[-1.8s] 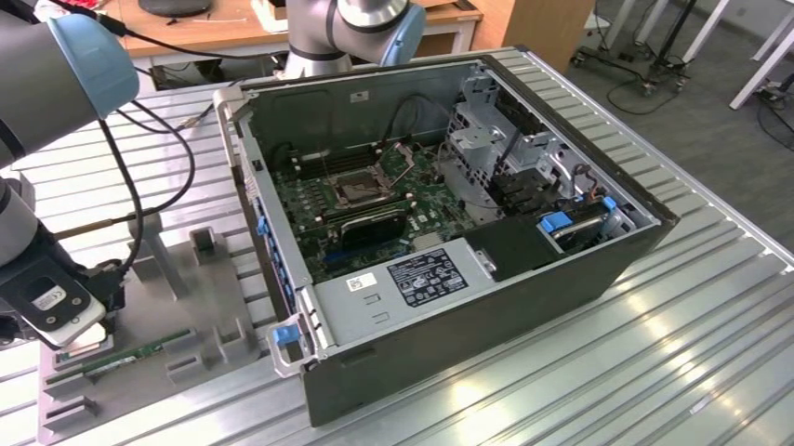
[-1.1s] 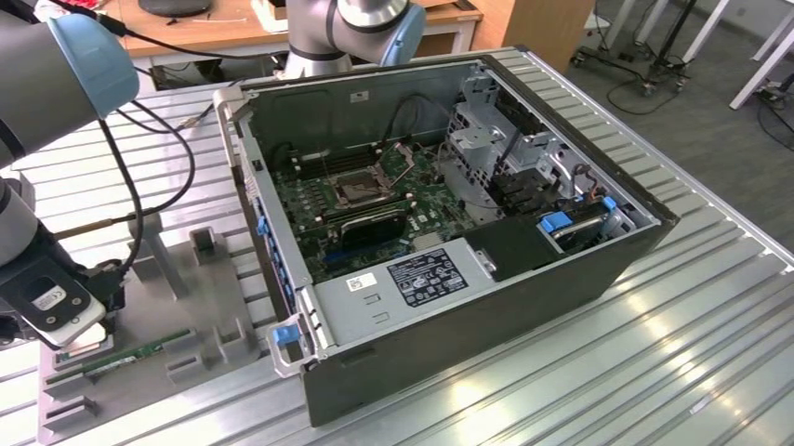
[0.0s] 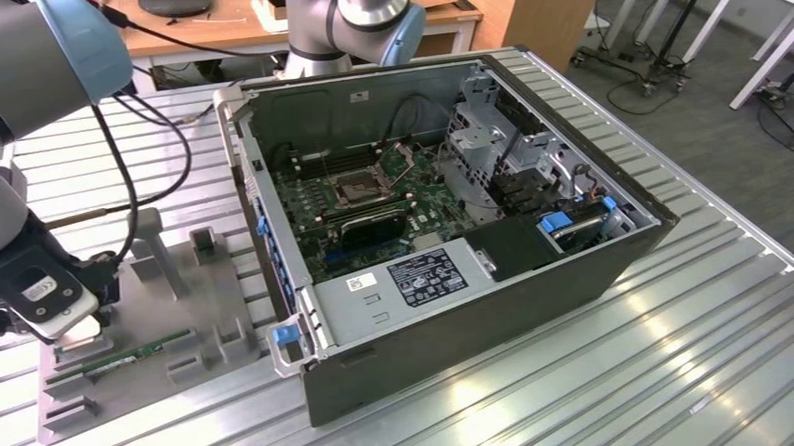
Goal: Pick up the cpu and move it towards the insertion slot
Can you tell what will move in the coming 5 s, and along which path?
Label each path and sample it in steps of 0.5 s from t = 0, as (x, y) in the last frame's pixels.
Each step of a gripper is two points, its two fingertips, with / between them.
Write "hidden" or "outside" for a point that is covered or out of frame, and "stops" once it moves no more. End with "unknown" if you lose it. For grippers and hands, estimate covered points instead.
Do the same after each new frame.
square silver CPU: (76, 330) (73, 326) (69, 322) (66, 318) (63, 315) (61, 313) (59, 312) (58, 311) (58, 310) (56, 308) (52, 305)
black two-finger gripper: (46, 338)/(105, 320) (43, 334)/(102, 316) (40, 330)/(99, 312) (37, 327)/(96, 308) (33, 324)/(93, 305) (31, 322)/(90, 303) (29, 321)/(89, 302) (29, 320)/(89, 301) (28, 319)/(89, 300) (26, 317)/(87, 299) (21, 315)/(83, 296)

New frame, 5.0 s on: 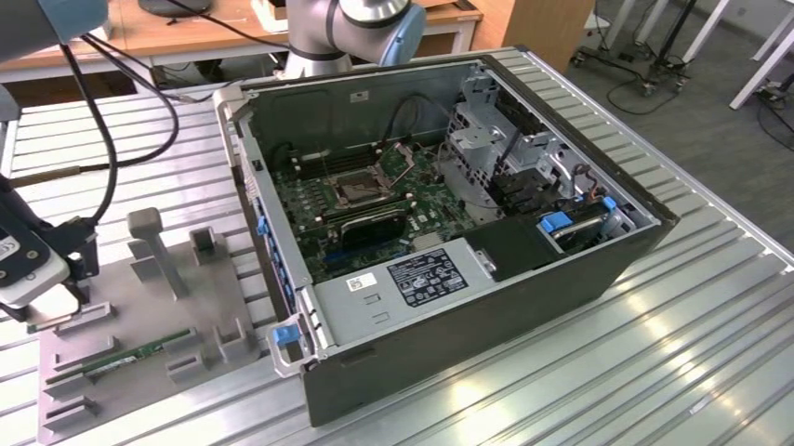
square silver CPU: (52, 305) (46, 300) (39, 294) (32, 287) (25, 281) (18, 274) (12, 267) (7, 260) (3, 255) stops
black two-finger gripper: (21, 315)/(83, 296) (15, 310)/(78, 291) (8, 304)/(72, 285) (1, 299)/(67, 280) (1, 292)/(61, 274) (0, 285)/(55, 268) (0, 278)/(49, 261) (0, 271)/(43, 254) (0, 265)/(39, 249) (0, 263)/(37, 247) (0, 261)/(34, 245)

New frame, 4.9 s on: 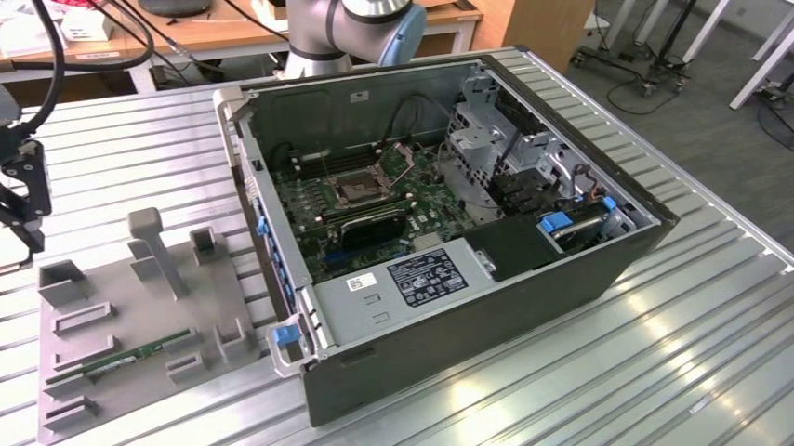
black two-finger gripper: (0, 261)/(35, 245) (0, 258)/(32, 243) (0, 255)/(28, 240) (0, 252)/(25, 237) (0, 246)/(20, 231) (0, 240)/(14, 225) (0, 233)/(9, 218) stops

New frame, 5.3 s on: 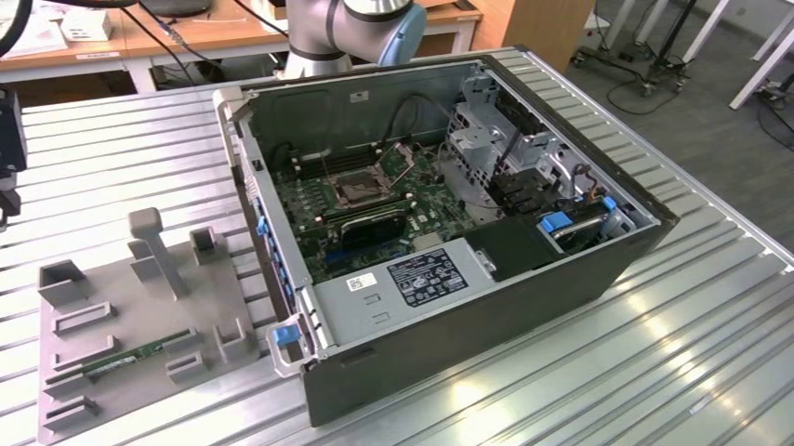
black two-finger gripper: (0, 228)/(12, 213) (0, 227)/(15, 212) (0, 226)/(19, 211) (0, 225)/(25, 211) (0, 225)/(28, 210) (0, 225)/(31, 209) (0, 224)/(34, 208) (0, 223)/(37, 207) (0, 223)/(40, 207) stops

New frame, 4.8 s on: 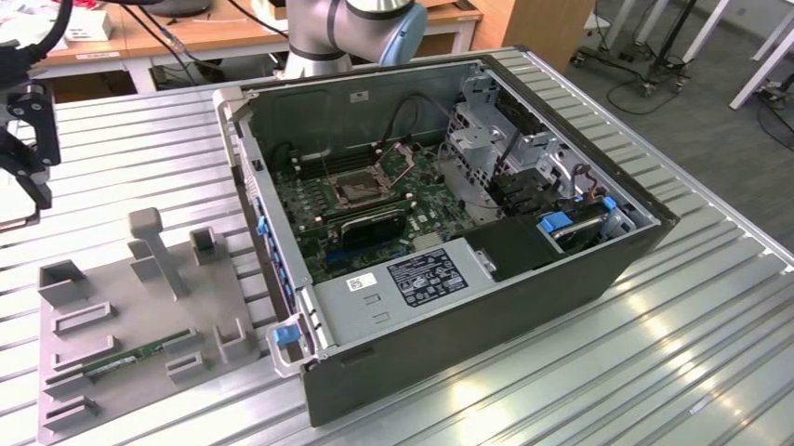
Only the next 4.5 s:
square silver CPU: (5, 209) (7, 209) (10, 208) (13, 208) (16, 207) (20, 206) (25, 205) (32, 203) (40, 201) (49, 199)
black two-finger gripper: (0, 222)/(45, 206) (0, 221)/(47, 206) (0, 220)/(51, 205) (0, 219)/(54, 204) (0, 218)/(57, 203) (0, 217)/(60, 202) (0, 216)/(65, 201) (1, 215)/(71, 199) (6, 213)/(79, 198) (14, 211)/(88, 196)

